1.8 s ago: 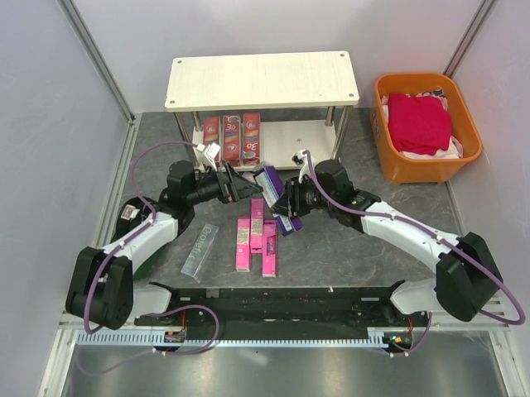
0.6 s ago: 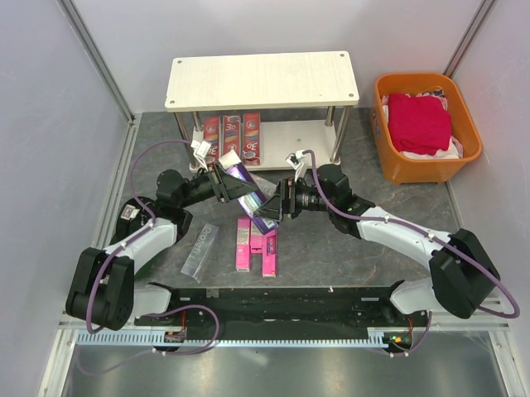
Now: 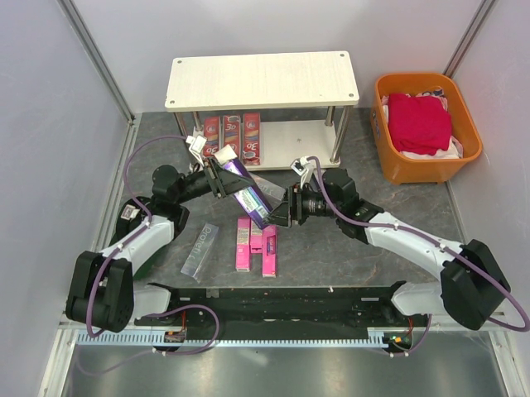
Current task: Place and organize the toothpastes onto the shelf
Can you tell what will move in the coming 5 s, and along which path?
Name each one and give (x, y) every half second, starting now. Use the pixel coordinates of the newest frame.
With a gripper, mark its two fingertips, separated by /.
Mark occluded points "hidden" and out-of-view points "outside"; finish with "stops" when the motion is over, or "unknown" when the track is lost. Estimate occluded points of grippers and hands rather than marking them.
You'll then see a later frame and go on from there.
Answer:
purple toothpaste box: (245, 187) (255, 181) (266, 174) (268, 153) (269, 140) stops
robot's left gripper: (253, 179)/(254, 180) (252, 179)/(255, 181) (243, 184)/(254, 182) (229, 186)/(245, 184) (228, 187)/(244, 185) (227, 188)/(244, 186) (227, 189)/(244, 187) (228, 189)/(244, 188) (231, 191)/(247, 189) stops
robot's right gripper: (264, 221)/(272, 216) (266, 219)/(271, 216) (279, 202)/(285, 202) (274, 179)/(281, 182) (270, 158)/(276, 163) (266, 153)/(273, 160) (266, 152)/(280, 165) (278, 169)/(297, 177) (312, 187)/(338, 191) (320, 198)/(346, 201) (325, 205)/(341, 206)

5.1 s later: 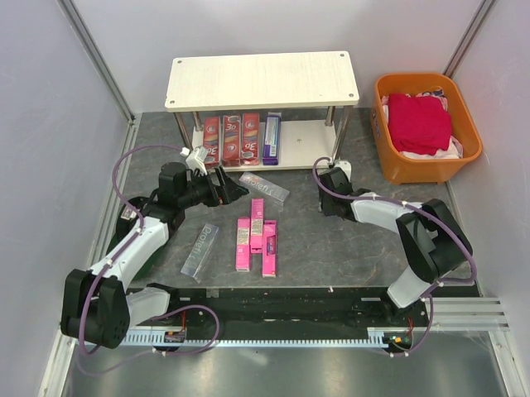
white and purple toothpaste box: (329, 193) (325, 193) (296, 196) (275, 190) (263, 195) (255, 196) (248, 192) (247, 189) (247, 188) (266, 175) (293, 165)
robot's left gripper: (231, 192)/(247, 190) (235, 191)/(249, 190) (245, 191)/(257, 189) (265, 201)/(276, 197) (271, 195)/(276, 192) (255, 191)/(258, 188) (255, 188)/(254, 188) (255, 186)/(254, 184) (255, 186)/(254, 183) (247, 183)/(253, 183) (228, 193)/(244, 187)
robot's right gripper: (324, 205)/(338, 206) (321, 210)/(335, 210) (300, 218)/(313, 215) (279, 211)/(293, 208) (269, 218)/(282, 214) (259, 211)/(283, 204) (254, 214)/(266, 208) (257, 221)/(263, 217) (258, 217)/(261, 216) (269, 206)/(274, 207) (293, 194)/(299, 196)

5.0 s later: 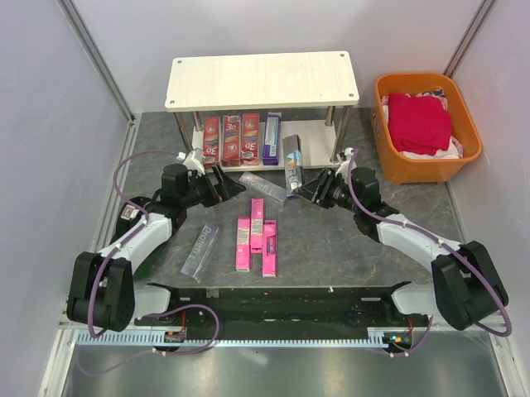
white and purple toothpaste box: (293, 165) (286, 155) (279, 144) (279, 138) stops
silver Protefix box: (200, 251) (200, 251) (200, 251) (200, 251) (200, 251) (200, 251) (200, 251) (200, 251) (203, 251) (212, 242) (222, 211)
robot's left gripper: (228, 194)/(244, 188) (229, 196)/(245, 190) (230, 197)/(246, 191) (231, 200)/(246, 194) (231, 200)/(246, 195) (233, 201)/(248, 196) (212, 206)/(233, 198) (200, 231)/(225, 224) (197, 243)/(218, 238) (207, 232)/(221, 228) (214, 198)/(223, 192)
robot's right gripper: (295, 191)/(301, 194) (292, 169)/(298, 174) (279, 162)/(284, 167) (276, 157)/(282, 162) (273, 151)/(287, 164) (281, 166)/(298, 178) (275, 180)/(295, 187) (276, 189)/(297, 195) (277, 191)/(298, 197) (281, 185)/(301, 190) (267, 194)/(289, 192)

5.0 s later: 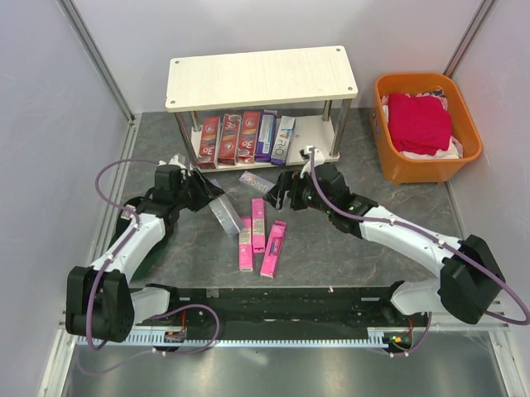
silver Protefix box: (223, 209) (230, 202) (231, 201) (233, 199) (235, 175) (230, 124) (222, 77) (228, 59) (224, 74) stops
robot's left gripper: (214, 198)/(223, 191) (223, 192)/(230, 186) (226, 190)/(233, 184) (218, 185)/(233, 175) (199, 180)/(218, 172) (193, 181)/(213, 173) (193, 183)/(214, 175) (195, 186)/(215, 178) (197, 187)/(217, 179) stops
robot's right gripper: (265, 197)/(287, 194) (237, 220)/(259, 211) (236, 217)/(245, 213) (240, 215)/(249, 211) (241, 191)/(249, 187) (236, 146)/(245, 143) (224, 97)/(233, 96) (228, 79)/(239, 79) (232, 75)/(251, 77) (227, 83)/(244, 84) (216, 97)/(232, 96)

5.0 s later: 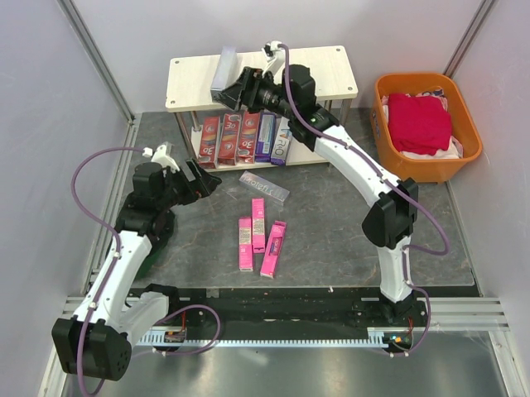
silver Protefix box: (264, 188) (264, 188) (264, 188) (264, 188) (263, 188) (261, 189) (266, 191) (264, 193) (257, 197) (252, 196) (250, 197)
robot's left gripper: (199, 187)/(219, 179) (202, 189)/(222, 181) (215, 195)/(232, 186) (224, 195)/(239, 187) (225, 195)/(240, 187) (225, 196)/(240, 188) (225, 196)/(240, 188) (235, 196)/(248, 188) (245, 196)/(255, 188) (249, 194)/(257, 187) (251, 192)/(254, 190)
robot's right gripper: (216, 97)/(232, 96) (235, 102)/(254, 101) (265, 161)/(287, 156) (274, 185)/(297, 181) (262, 188)/(284, 183) (258, 197)/(275, 191) (269, 199)/(279, 196) (263, 198)/(274, 194) (259, 208)/(269, 204) (255, 206)/(266, 202) (245, 211)/(264, 205)

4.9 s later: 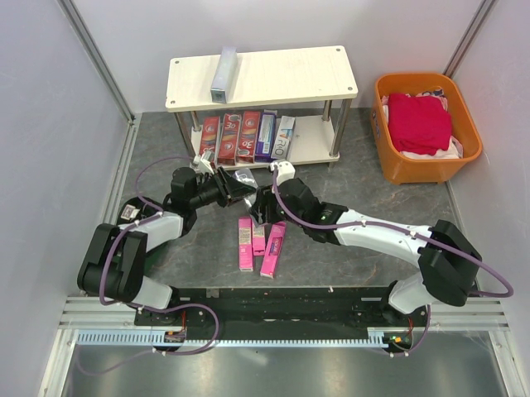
silver Protefix box: (251, 197) (247, 198) (244, 195) (243, 196) (243, 186) (238, 159) (229, 92) (247, 62) (252, 56) (248, 64) (241, 69)
robot's left gripper: (253, 192)/(255, 189) (246, 191)/(247, 189) (247, 186)/(247, 187) (249, 189)/(248, 186) (242, 182)/(245, 184) (218, 170)/(233, 172) (209, 166)/(228, 164) (207, 156)/(226, 153) (207, 157)/(226, 154) (206, 156)/(225, 153) (197, 124)/(218, 119)
robot's right gripper: (249, 210)/(264, 205) (248, 195)/(268, 189) (246, 208)/(257, 199) (250, 208)/(253, 205) (249, 199)/(254, 196) (248, 170)/(253, 166) (240, 106)/(246, 103) (253, 75)/(259, 76) (257, 64)/(260, 68) (255, 64)/(260, 70) (250, 63)/(262, 74)

